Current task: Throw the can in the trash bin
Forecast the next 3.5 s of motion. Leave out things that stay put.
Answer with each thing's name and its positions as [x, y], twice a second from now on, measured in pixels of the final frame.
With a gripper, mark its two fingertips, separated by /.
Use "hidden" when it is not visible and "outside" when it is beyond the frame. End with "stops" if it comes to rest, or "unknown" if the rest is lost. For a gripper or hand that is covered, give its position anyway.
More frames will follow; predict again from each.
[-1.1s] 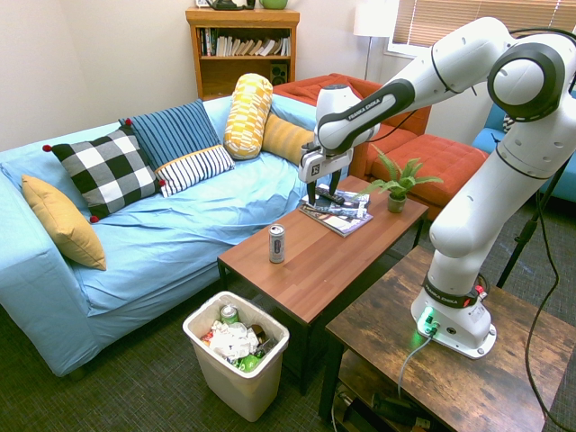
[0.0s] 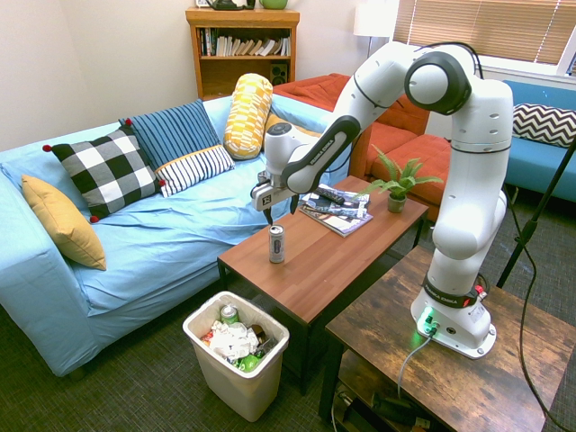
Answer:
silver drink can: [276, 244] [276, 244] [276, 244] [276, 244] [271, 242] [252, 266] [227, 307] [229, 312]
robot gripper: [271, 225]/[292, 214] [269, 236]/[289, 225] [268, 245]/[288, 236] [269, 247]/[287, 238] [264, 245]/[278, 238] [246, 270]/[258, 262] [221, 312]/[233, 303] [224, 317]/[236, 308]

